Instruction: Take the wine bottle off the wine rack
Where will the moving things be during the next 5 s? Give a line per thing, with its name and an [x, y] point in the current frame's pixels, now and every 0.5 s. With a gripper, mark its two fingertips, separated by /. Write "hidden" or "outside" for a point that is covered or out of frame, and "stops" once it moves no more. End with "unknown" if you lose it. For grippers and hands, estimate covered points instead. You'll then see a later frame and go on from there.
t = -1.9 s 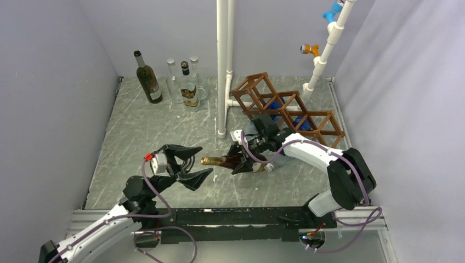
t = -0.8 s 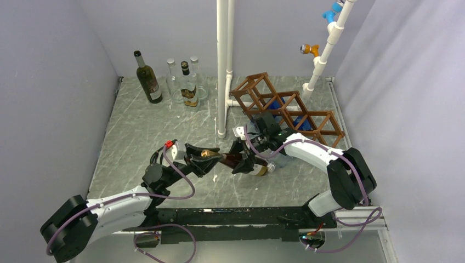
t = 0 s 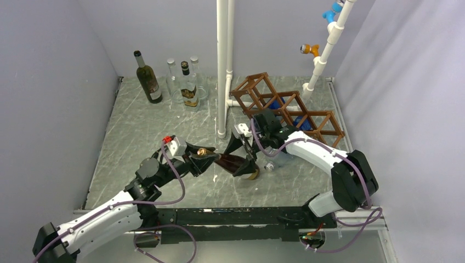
brown wine bottle with gold foil: [232, 163] [223, 155] [211, 139] [196, 126] [190, 116] [189, 109] [190, 105] stops
robot's left gripper: [215, 148]/[218, 153] [208, 140]/[213, 145] [198, 119]/[204, 123] [186, 105]/[192, 108] [182, 91]/[188, 93] [185, 82]/[191, 84] [187, 79]/[193, 81] [187, 78]/[193, 80] [185, 72]/[194, 76] [173, 57]/[193, 64] [159, 64]/[182, 71]
robot's right gripper: [233, 175]/[223, 155] [242, 166]/[233, 145] [245, 163]/[237, 142] [246, 162]/[238, 141] [246, 162]/[239, 140] [247, 163]/[239, 141] [247, 164]/[239, 142] [247, 165]/[239, 144] stops

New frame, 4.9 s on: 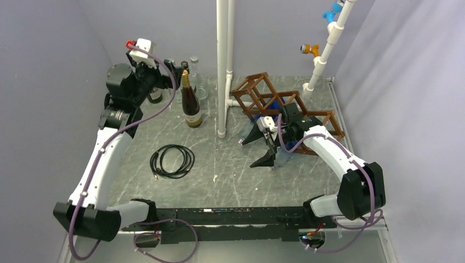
robot's left gripper: [159, 61]/[183, 68] [160, 95]/[181, 101] [177, 126]/[193, 131] [197, 143]/[210, 157] [215, 145]/[227, 166] [226, 141]/[237, 162] [239, 138]/[248, 158] [245, 128]/[253, 145] [249, 123]/[257, 140] stops
robot's right gripper: [250, 166]/[242, 144] [253, 166]/[246, 143] [262, 167]/[257, 143] [273, 163]/[272, 138] [276, 160]/[278, 137] [276, 160]/[279, 137] [277, 160]/[280, 137] stops

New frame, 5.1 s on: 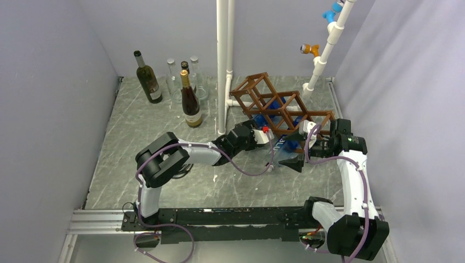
blue square glass bottle: [264, 119] [257, 126] [249, 132] [242, 138] [236, 144] [230, 148] [232, 153] [235, 157] [237, 158] stops
robot's left gripper: [249, 123]/[255, 137] [241, 131]/[247, 143] [233, 137]/[239, 149] [224, 144]/[231, 156] [214, 151]/[221, 163] [209, 154]/[217, 166] [210, 159]/[217, 171] [211, 161]/[219, 174] [213, 162]/[220, 175] stops
robot's right gripper: [279, 161]/[283, 139] [279, 161]/[283, 139] [279, 162]/[283, 140] [279, 163]/[283, 141] [278, 165]/[281, 143] [274, 169]/[272, 146] [260, 170]/[252, 147] [246, 167]/[238, 146] [239, 167]/[231, 147] [238, 173]/[230, 153] [236, 172]/[230, 156]

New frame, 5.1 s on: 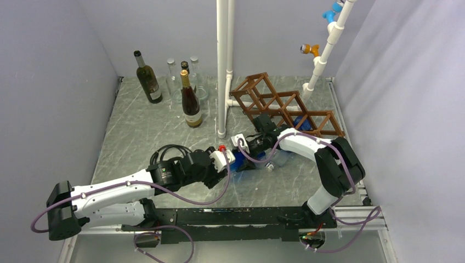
blue square glass bottle: [238, 161] [238, 161] [238, 162] [237, 160] [234, 156] [232, 154] [232, 154] [232, 155] [231, 155] [226, 157] [211, 153]
robot's left gripper: [215, 162]/[223, 175] [215, 163]/[223, 176] [216, 153]/[230, 171] [201, 150]/[218, 161] [190, 156]/[207, 151] [195, 157]/[211, 146] [196, 154]/[210, 142] [201, 148]/[210, 139] [202, 146]/[211, 139] [198, 143]/[209, 138] [189, 135]/[203, 135]
robot's right gripper: [236, 171]/[230, 156] [236, 172]/[229, 158] [238, 173]/[231, 160] [235, 168]/[230, 156] [232, 163]/[229, 151] [230, 162]/[228, 150] [231, 162]/[228, 151] [231, 163]/[228, 151] [231, 164]/[226, 149] [236, 167]/[227, 148] [244, 162]/[235, 142]

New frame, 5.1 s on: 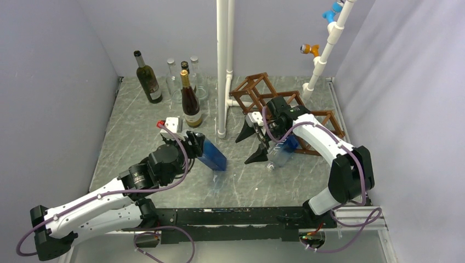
blue square glass bottle: [208, 152] [200, 147] [193, 143] [185, 138] [173, 132] [165, 116] [163, 107] [162, 99] stops
robot's left gripper: [188, 133]/[203, 134] [186, 129]/[201, 133] [178, 121]/[193, 124] [168, 116]/[184, 118] [155, 110]/[171, 110] [145, 96]/[161, 94] [143, 83]/[158, 82] [146, 76]/[161, 76] [152, 76]/[166, 76] [153, 76]/[167, 77] [142, 53]/[161, 56]

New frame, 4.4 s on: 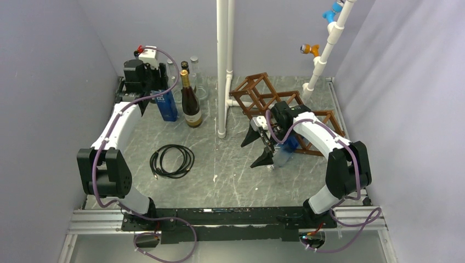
robot's left gripper: [153, 76]/[167, 77] [143, 56]/[162, 58] [133, 56]/[159, 58] [145, 91]/[167, 93] [162, 121]/[179, 124] [182, 137]/[194, 144] [212, 148]/[223, 160] [237, 153]/[248, 166] [253, 152]/[266, 162] [263, 153]/[275, 158] [270, 151]/[283, 155]
robot's right gripper: [251, 166]/[241, 147] [251, 166]/[242, 147] [252, 166]/[243, 146] [258, 163]/[250, 140] [270, 154]/[270, 130] [281, 146]/[287, 124] [287, 143]/[294, 123] stops

